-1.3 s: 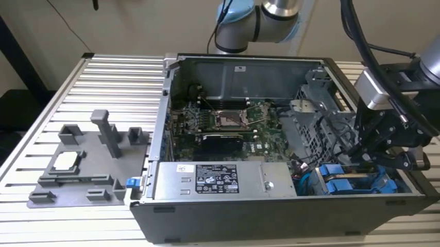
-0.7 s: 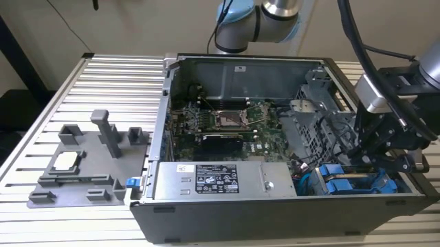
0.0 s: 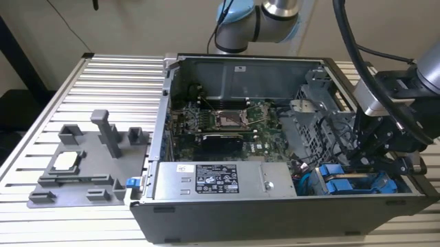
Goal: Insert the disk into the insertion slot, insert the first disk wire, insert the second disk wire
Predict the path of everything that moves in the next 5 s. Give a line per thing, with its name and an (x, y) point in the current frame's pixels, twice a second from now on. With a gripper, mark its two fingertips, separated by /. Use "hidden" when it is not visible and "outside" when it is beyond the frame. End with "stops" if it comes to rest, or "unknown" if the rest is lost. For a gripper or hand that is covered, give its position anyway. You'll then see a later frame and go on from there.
gripper: (353, 160)/(354, 163) (352, 161)/(354, 164) (352, 161)/(354, 164) (352, 162)/(353, 165) (351, 162)/(353, 166) (350, 160)/(354, 167) (352, 158)/(355, 165) (354, 155)/(357, 163) (356, 152)/(360, 160) (359, 149)/(363, 156) (362, 146)/(365, 152)

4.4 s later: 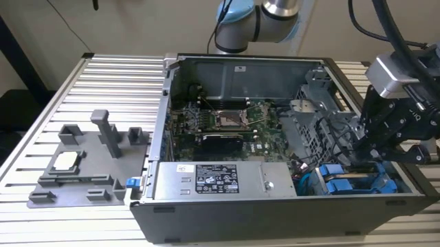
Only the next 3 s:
gripper: (359, 149)/(363, 157) (361, 146)/(365, 153) (366, 150)/(366, 151) (370, 150)/(370, 151) (373, 146)/(374, 147) stops

